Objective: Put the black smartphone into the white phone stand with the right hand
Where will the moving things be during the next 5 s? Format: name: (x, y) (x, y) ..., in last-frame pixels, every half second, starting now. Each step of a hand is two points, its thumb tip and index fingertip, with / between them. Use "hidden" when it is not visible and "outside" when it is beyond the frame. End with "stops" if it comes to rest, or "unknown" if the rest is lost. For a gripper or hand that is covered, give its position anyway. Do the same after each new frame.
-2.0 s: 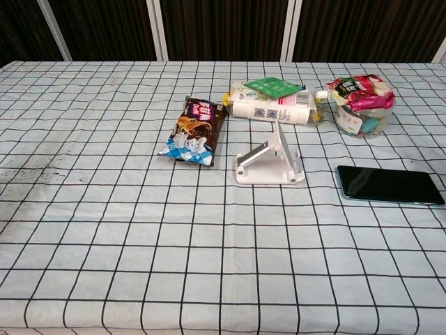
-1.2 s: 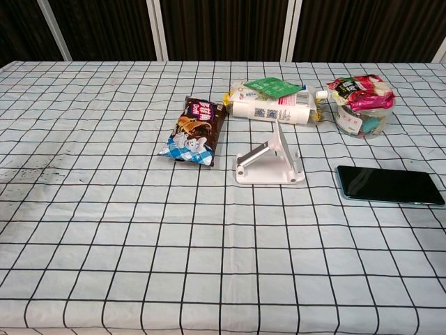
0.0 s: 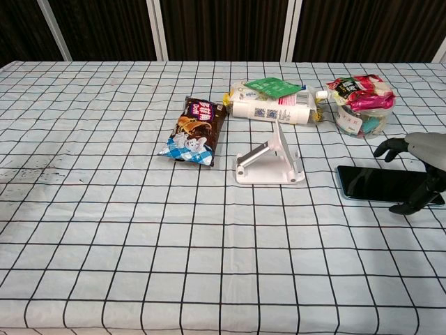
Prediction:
black smartphone: (390, 186) (390, 186) (390, 186) (390, 186) (389, 186) (389, 185) (389, 185) (393, 173) (404, 136) (378, 80) (333, 74)
black and grey robot hand: (390, 209)/(375, 156) (386, 208)/(374, 158) (385, 200)/(373, 161) (385, 205)/(372, 165) (384, 204)/(372, 167) (382, 203)/(372, 167) (382, 201)/(373, 166) (386, 189)/(377, 154) (397, 149)/(392, 114) (374, 89)/(367, 60) (330, 82)/(330, 54)

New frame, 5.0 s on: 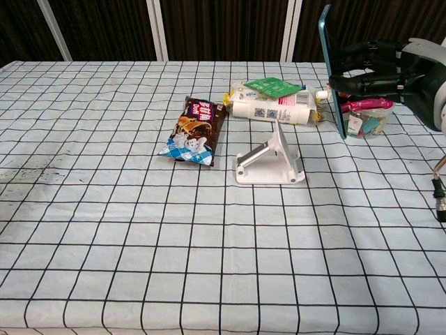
black smartphone: (333, 74) (320, 88) (313, 84) (301, 89) (293, 99) (293, 106) (294, 113) (295, 119) (295, 122) stops
black and grey robot hand: (330, 82)/(330, 54) (320, 94)/(316, 68) (314, 91)/(310, 66) (302, 97)/(300, 71) (294, 108)/(292, 81) (293, 115)/(291, 88) (294, 122)/(292, 94) (294, 127)/(293, 100) (294, 131)/(293, 103) (294, 132)/(293, 105) (293, 135)/(292, 106)

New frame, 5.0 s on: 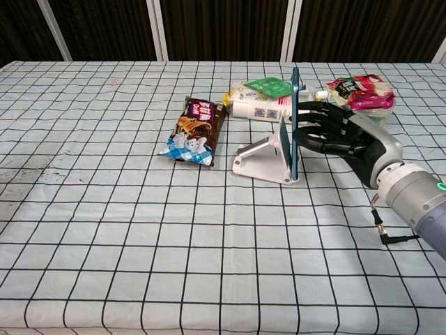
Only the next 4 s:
black smartphone: (295, 126) (291, 129) (291, 126) (290, 127) (284, 128) (279, 128) stops
black and grey robot hand: (293, 135)/(292, 106) (289, 142)/(289, 110) (288, 138)/(290, 107) (288, 138)/(290, 108) (286, 140)/(295, 106) (289, 141)/(314, 93) (322, 129)/(343, 70) (389, 90)/(411, 22) outside

